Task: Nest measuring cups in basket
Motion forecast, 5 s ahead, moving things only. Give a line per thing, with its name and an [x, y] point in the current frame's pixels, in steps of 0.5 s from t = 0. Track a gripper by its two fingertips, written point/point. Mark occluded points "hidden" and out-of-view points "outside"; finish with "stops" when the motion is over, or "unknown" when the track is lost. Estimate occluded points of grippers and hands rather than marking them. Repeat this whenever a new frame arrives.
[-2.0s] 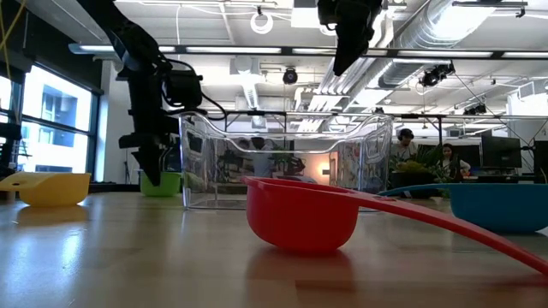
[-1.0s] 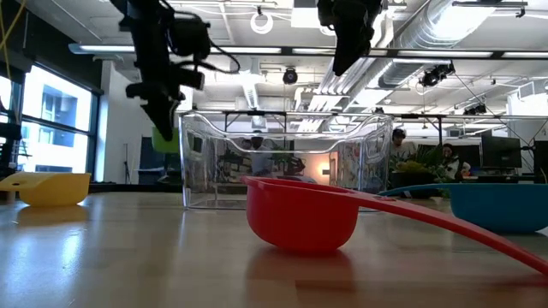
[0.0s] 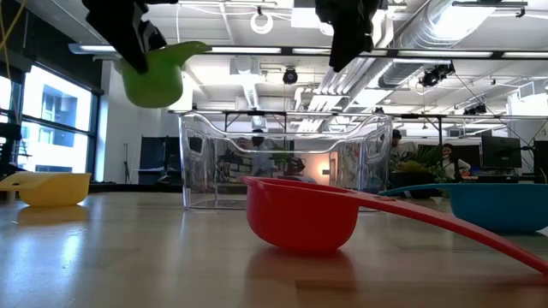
green measuring cup: [158, 75] [123, 86] [51, 63] hidden hidden hidden hidden hidden hidden hidden hidden
robot's left gripper: [147, 66]/[147, 66] [106, 69]/[106, 69] outside outside outside outside outside outside outside outside outside
robot's right gripper: [331, 67]/[335, 72] [328, 49]/[332, 56] [330, 40]/[333, 48] [329, 39]/[333, 48] [327, 40]/[331, 48] [325, 40]/[329, 48] [325, 40]/[329, 48] [325, 39]/[329, 48] [325, 39]/[329, 47] [326, 34]/[330, 43] [326, 34]/[330, 43]

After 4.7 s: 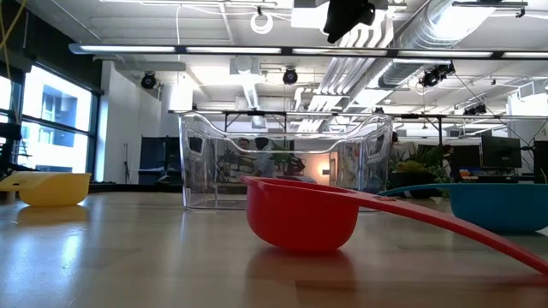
robot's left gripper: outside outside outside outside [112, 10]/[110, 5] [128, 20]/[129, 16] [133, 38]/[134, 37] [151, 49]/[153, 48] [153, 58]/[155, 57] stops
robot's right gripper: [326, 34]/[330, 43] [326, 34]/[330, 43] [325, 34]/[329, 43] [322, 47]/[325, 53] [323, 71]/[328, 74] [331, 82]/[340, 86] [319, 109]/[330, 114] [314, 136]/[325, 141] [310, 154]/[321, 158] [304, 167]/[316, 170] [304, 170]/[316, 172]

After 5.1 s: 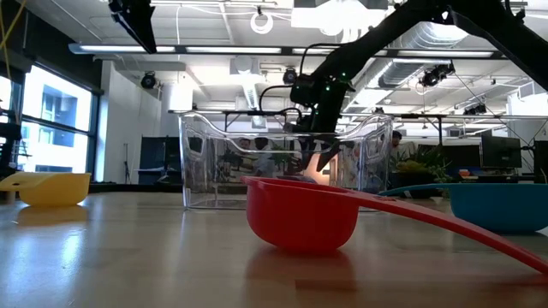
dark purple measuring cup: [296, 185] [296, 185] [296, 185] [297, 184] [297, 183] [293, 178] [276, 150] [266, 112] [249, 78] [225, 45] [204, 27]
robot's left gripper: [156, 59]/[159, 58] [156, 59]/[159, 58] [156, 59]/[158, 58] [156, 59]/[158, 58] [156, 59]/[158, 58] [157, 59]/[157, 58] [159, 56]/[159, 53] [157, 50]/[157, 46] [138, 30]/[136, 23] [114, 36]/[111, 28] [99, 43]/[95, 34]
robot's right gripper: [304, 170]/[316, 172] [303, 181]/[315, 182] [304, 183]/[311, 184] [307, 183]/[309, 183] [308, 183]/[308, 183] [301, 173]/[301, 173] [284, 142]/[284, 142] [270, 104]/[270, 104] [258, 84]/[258, 84] [234, 54]/[234, 54] [213, 32]/[213, 32]

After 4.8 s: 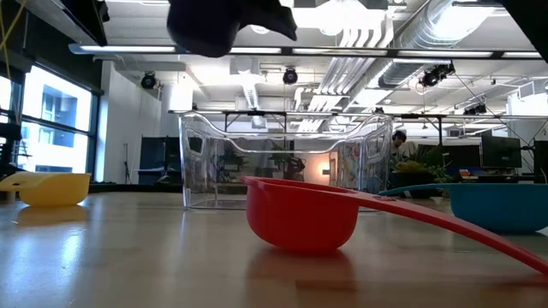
dark purple measuring cup: [211, 24] [195, 32] [179, 39] [164, 47] [158, 45] [155, 45] [152, 38] [149, 29] [158, 35] stops
robot's left gripper: [108, 46]/[104, 38] [88, 30]/[82, 19] [73, 10]/outside [58, 8]/outside [59, 9]/outside [71, 2]/outside outside outside outside outside [156, 1]/outside
robot's right gripper: [221, 37]/[221, 37] [199, 31]/[199, 32] [180, 56]/[180, 56] [184, 64]/[184, 64] [180, 62]/[180, 62] [180, 63]/[180, 63] [179, 59]/[179, 60] [173, 48]/[173, 48] [182, 55]/[182, 55] stops

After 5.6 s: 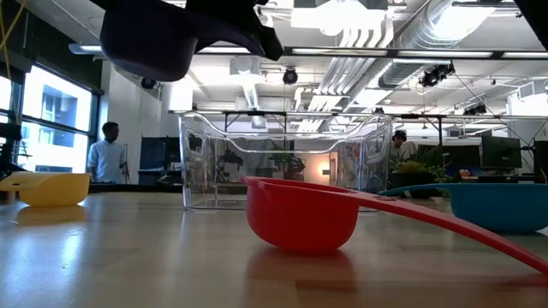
dark purple measuring cup: [158, 38] [162, 37] [140, 45] [63, 30] hidden hidden hidden hidden hidden hidden hidden
robot's right gripper: [177, 53]/[178, 53] [176, 52]/[176, 52] [166, 41]/[183, 59] outside outside outside outside outside outside outside outside

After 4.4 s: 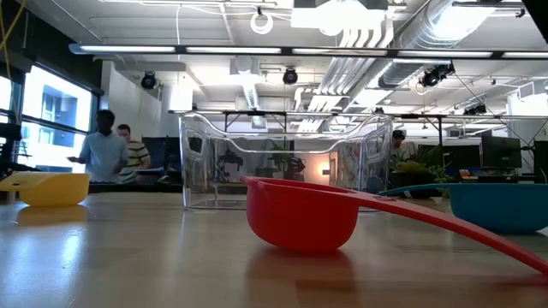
robot's left gripper: outside outside outside outside outside [71, 57]/[76, 53] [44, 79]/[52, 75] [12, 114]/[26, 112] [15, 116]/[30, 114] [33, 120]/[43, 117] [55, 129]/[63, 127]
robot's right gripper: outside outside outside outside outside [394, 32]/[397, 43] [388, 40]/[393, 53] stops

